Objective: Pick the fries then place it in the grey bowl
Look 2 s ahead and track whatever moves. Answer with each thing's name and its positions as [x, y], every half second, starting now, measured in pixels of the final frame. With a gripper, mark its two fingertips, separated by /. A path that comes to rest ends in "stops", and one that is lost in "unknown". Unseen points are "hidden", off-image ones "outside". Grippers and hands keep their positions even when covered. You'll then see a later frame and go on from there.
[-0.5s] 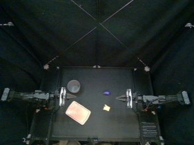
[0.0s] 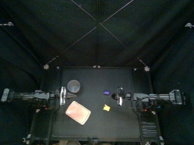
right gripper: [112, 97]/[112, 96] [111, 102]/[113, 95] [110, 107]/[114, 99] [107, 110]/[111, 102] [105, 112]/[109, 104]

